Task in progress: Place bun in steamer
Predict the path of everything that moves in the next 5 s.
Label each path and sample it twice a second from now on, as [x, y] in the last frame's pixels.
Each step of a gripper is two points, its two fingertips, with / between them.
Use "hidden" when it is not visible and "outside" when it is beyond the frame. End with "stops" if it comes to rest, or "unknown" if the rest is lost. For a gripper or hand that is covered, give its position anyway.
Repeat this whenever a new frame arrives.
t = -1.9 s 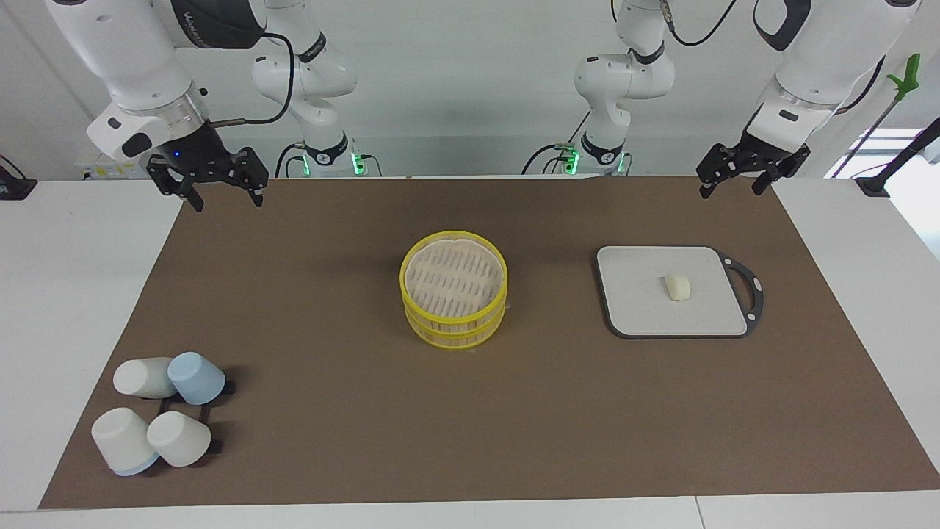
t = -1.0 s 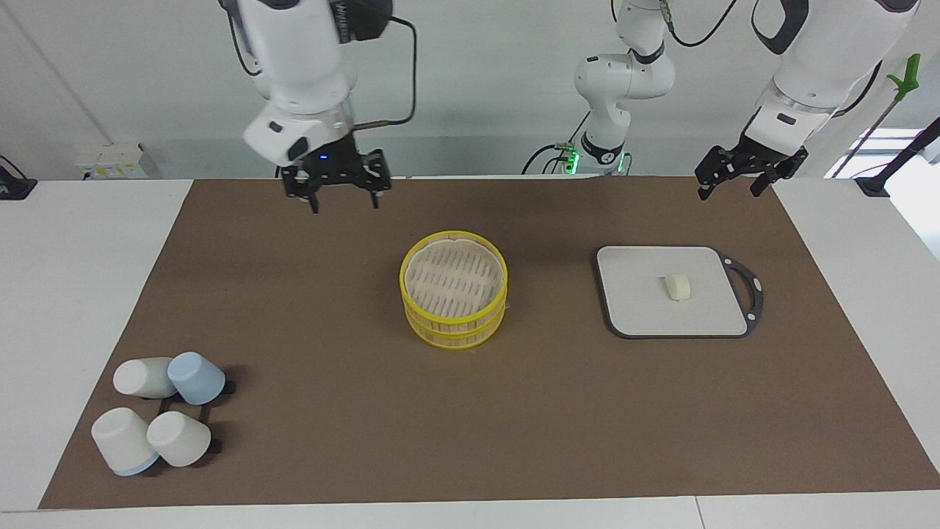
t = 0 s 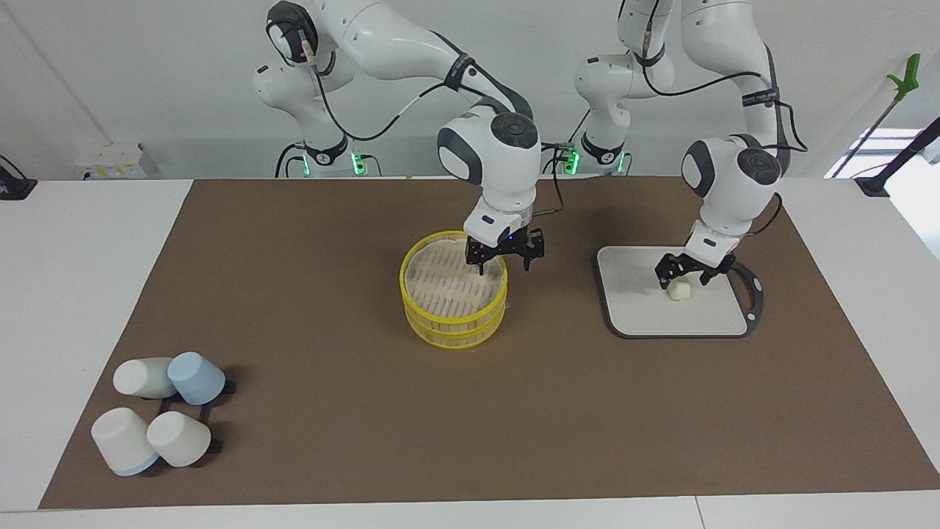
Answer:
yellow-rimmed bamboo steamer lid: [454, 279] [454, 279] [453, 279] [451, 278] [408, 272] [250, 291] [225, 294] [226, 293] [277, 287] [375, 281] [439, 279]
small white bun: [677, 287] [677, 287] [682, 286] [700, 276] [669, 265] [533, 261] [476, 279] [458, 289] [457, 288] hidden hidden
robot's left gripper: [666, 286]/[703, 282] [662, 294]/[695, 291] [674, 295]/[682, 294] [690, 285]/[700, 284] [679, 268]/[690, 266] [529, 265]/[542, 260] [447, 291]/[459, 287] [446, 299]/[466, 292] [491, 282]/[526, 264] [651, 233]/[693, 221] [692, 221]/[737, 214]
robot's right gripper: [483, 273]/[524, 269] [484, 268]/[517, 265] [485, 269]/[511, 266] [496, 269]/[503, 268] [480, 257]/[484, 256] [317, 264]/[322, 262] [283, 269]/[287, 267] [287, 267]/[292, 265] [311, 269]/[316, 267] [456, 262]/[460, 261] [486, 272]/[490, 272]

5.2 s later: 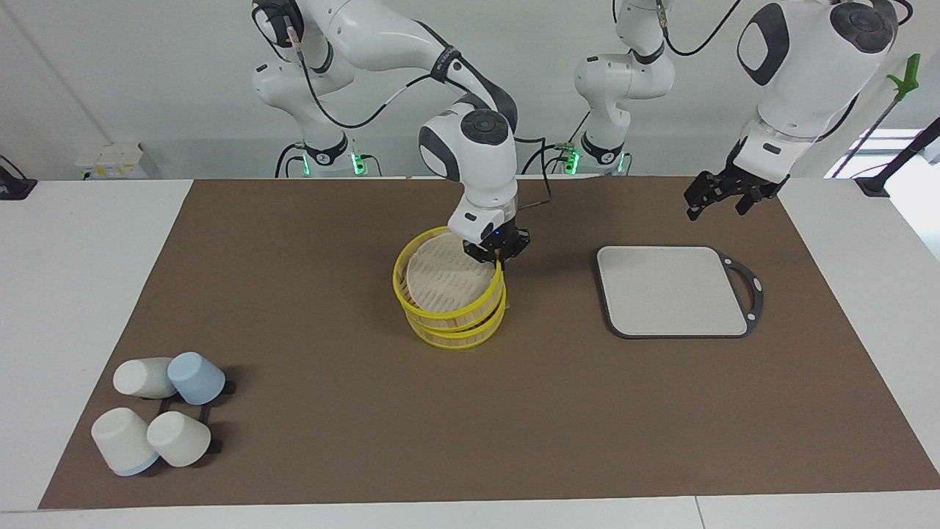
robot's left gripper: [694, 217]/[739, 211] [696, 207]/[742, 202] [695, 206]/[741, 200] [702, 199]/[749, 193] stops
robot's right gripper: [497, 270]/[501, 270] [498, 271]/[502, 270] [500, 274]/[504, 273] [501, 276]/[505, 275] [501, 279]/[505, 278] [501, 281]/[505, 281] [501, 283]/[505, 282] [500, 285]/[504, 285] [499, 296]/[503, 296] [507, 291]/[511, 291] [507, 290]/[511, 290]

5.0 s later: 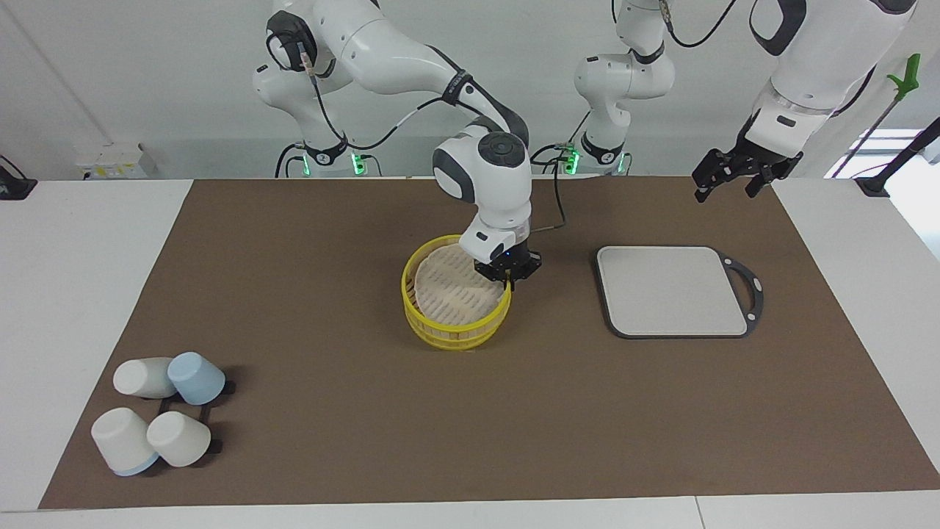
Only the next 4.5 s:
robot's right gripper: [507, 290]/[511, 290] [506, 288]/[510, 288] [504, 285]/[514, 285] [496, 288]/[506, 287] [491, 290]/[508, 290] [482, 290]/[518, 289] [407, 264]/[456, 265] [290, 208]/[343, 212] [237, 198]/[291, 199] [233, 203]/[288, 202]

